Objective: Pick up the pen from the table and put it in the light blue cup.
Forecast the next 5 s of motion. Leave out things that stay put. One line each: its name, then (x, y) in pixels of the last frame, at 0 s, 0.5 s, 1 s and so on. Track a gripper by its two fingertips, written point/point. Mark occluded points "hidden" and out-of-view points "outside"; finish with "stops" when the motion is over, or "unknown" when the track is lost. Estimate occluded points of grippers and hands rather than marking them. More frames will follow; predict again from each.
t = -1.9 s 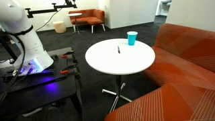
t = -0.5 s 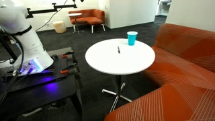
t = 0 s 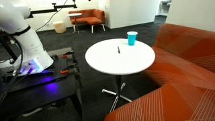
gripper: outside outside (103, 8)/(112, 0) (106, 15)/(115, 8) (105, 17)/(115, 11) (107, 26)/(116, 21) (110, 31)/(119, 27) (113, 35)/(123, 33) (113, 40)/(123, 39) (113, 44)/(122, 43) (114, 47)/(124, 46)

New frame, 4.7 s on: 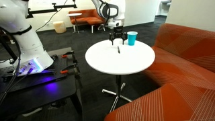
black pen: (119, 49) (119, 49) (119, 49) (119, 49) (119, 49) (119, 48) (120, 44) (121, 35) (123, 28) (126, 22) (128, 21)
gripper: (113, 45)/(123, 44) (115, 47)/(124, 47) (114, 48)/(123, 48) (115, 49)/(122, 49) (116, 50)/(121, 50) (118, 50)/(120, 50) (119, 45)/(120, 45) (121, 36)/(122, 36) (123, 28)/(124, 27) (126, 21)/(127, 20) (128, 20)/(129, 20)

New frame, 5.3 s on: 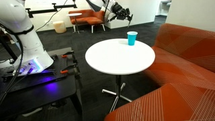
black pen: (130, 21) (133, 21) (135, 22) (136, 25) (136, 29) (135, 30) (134, 32) (133, 34) (133, 37) stops
gripper: (130, 20)/(131, 19) (133, 20)/(133, 19) (135, 21)/(136, 21) (136, 25)/(137, 24) (136, 28)/(137, 27) (135, 29)/(136, 28) (135, 30)/(136, 30) (135, 32)/(136, 32) (133, 33)/(136, 31) (131, 31)/(136, 28) (131, 25)/(136, 22)

